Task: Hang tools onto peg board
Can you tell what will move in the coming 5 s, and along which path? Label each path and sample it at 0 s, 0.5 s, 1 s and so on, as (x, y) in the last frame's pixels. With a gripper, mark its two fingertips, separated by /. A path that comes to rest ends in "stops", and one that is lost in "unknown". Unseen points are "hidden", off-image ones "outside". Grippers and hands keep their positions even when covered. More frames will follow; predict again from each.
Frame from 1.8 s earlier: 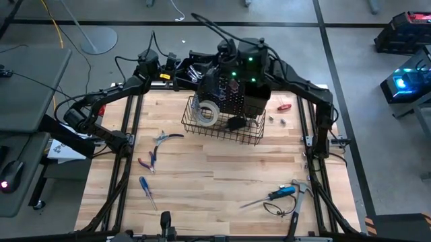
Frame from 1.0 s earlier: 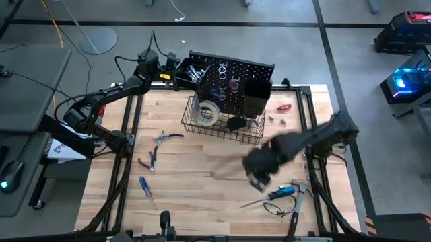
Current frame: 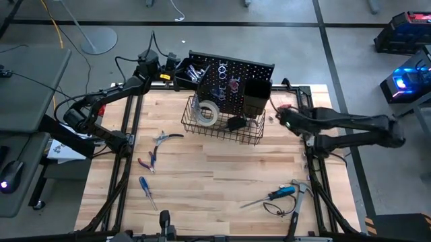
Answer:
robot's right gripper: (282, 121)/(288, 127) (271, 117)/(279, 120) (267, 117)/(274, 117) (268, 122)/(275, 120) (273, 122)/(274, 122) (281, 119)/(282, 119) (286, 45)/(287, 45) (205, 33)/(206, 32) (187, 55)/(189, 53) (207, 58)/(214, 52) (242, 155)/(249, 148)

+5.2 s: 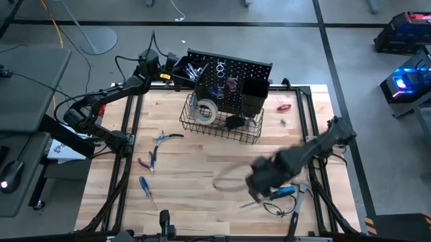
robot's left gripper: (199, 72)/(199, 76) (199, 72)/(199, 76) (199, 72)/(199, 76) (199, 72)/(199, 76) (199, 71)/(199, 75) (198, 71)/(199, 75) (198, 71)/(199, 75) (198, 71)/(199, 75) (199, 71)/(200, 75) (200, 75)/(200, 78) (201, 82)/(200, 85)
robot's right gripper: (263, 191)/(271, 185) (279, 153)/(287, 156) (282, 122)/(287, 127) (280, 120)/(287, 122) (282, 124)/(289, 121) (279, 123)/(285, 121) (284, 128)/(285, 127) (289, 115)/(290, 115) (287, 35)/(287, 35) (201, 35)/(202, 34) (197, 59)/(198, 59)

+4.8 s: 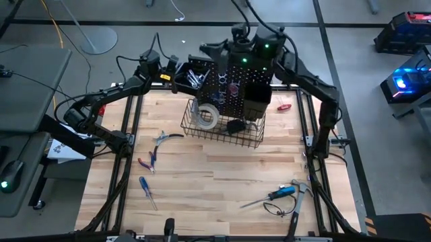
claw hammer: (298, 205) (298, 205) (298, 205) (298, 205) (298, 205) (298, 205) (298, 205) (298, 205) (294, 196) (290, 187) (287, 177)
large teal-handled screwdriver: (273, 196) (273, 196) (273, 196) (273, 196) (273, 196) (273, 196) (275, 196) (278, 197) (274, 192) (270, 188) (265, 184)
safety glasses: (279, 208) (279, 208) (279, 208) (279, 208) (279, 208) (279, 213) (278, 217) (279, 217) (277, 212) (276, 206) (275, 201)
silver metal socket: (282, 187) (282, 187) (282, 187) (282, 187) hidden hidden hidden hidden hidden hidden (260, 155)
robot's right gripper: (201, 48)/(201, 47) (193, 73)/(194, 72) (201, 83)/(204, 78) (249, 175)/(256, 169) (297, 203)/(297, 203) (298, 202)/(298, 202) (298, 199)/(298, 199) (298, 185)/(298, 185) (292, 166)/(292, 166) (284, 153)/(284, 153) (298, 157)/(298, 157)

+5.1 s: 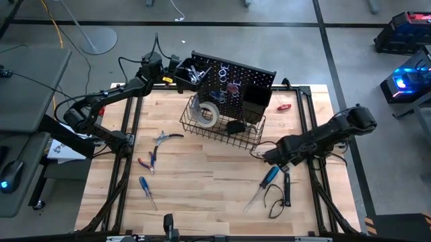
black pegboard with wire basket: (227, 98) (227, 98) (228, 98) (227, 96) (226, 95) (225, 94) (218, 89) stops
claw hammer: (287, 177) (287, 177) (287, 177) (286, 175) (285, 173) (282, 174) (278, 172) stops
robot's left gripper: (202, 75)/(202, 78) (202, 74)/(202, 78) (202, 74)/(202, 78) (201, 72)/(202, 76) (201, 71)/(202, 75) (201, 70)/(202, 74) (195, 62)/(196, 66) stops
robot's right gripper: (300, 159)/(300, 159) (304, 158)/(304, 158) (303, 163)/(303, 163) (306, 156)/(306, 156) (301, 158)/(301, 158) (298, 155)/(298, 155) (287, 147)/(287, 147) (296, 144)/(296, 144) (307, 144)/(307, 144) (298, 132)/(298, 132) (303, 137)/(303, 137)

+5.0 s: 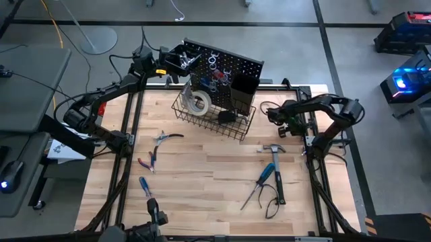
robot's right gripper: (303, 137)/(303, 137) (297, 144)/(297, 144) (297, 142)/(297, 142) (297, 146)/(297, 146) (278, 144)/(278, 144) (298, 154)/(298, 154) (298, 143)/(298, 143) (297, 146)/(297, 146) (296, 148)/(296, 148) (291, 154)/(291, 154) (293, 153)/(293, 153)

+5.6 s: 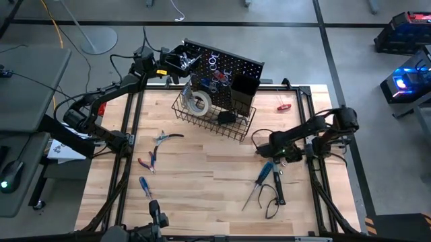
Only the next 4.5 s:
claw hammer: (276, 173) (274, 175) (271, 177) (271, 176) (270, 176) (270, 175) (267, 175) (262, 173) (260, 175) (261, 176)
large teal-handled screwdriver: (261, 180) (258, 179) (255, 178) (255, 177) (255, 177) (255, 177) (249, 176) (247, 176) (244, 177) (241, 177)
safety glasses: (270, 201) (267, 203) (264, 205) stops
robot's right gripper: (300, 161)/(300, 161) (306, 163)/(306, 163) (306, 160)/(306, 160) (309, 163)/(309, 163) (307, 161)/(307, 161) (301, 165)/(301, 165) (296, 165)/(296, 165) (292, 161)/(292, 161) (285, 163)/(286, 163) (272, 169)/(277, 164)

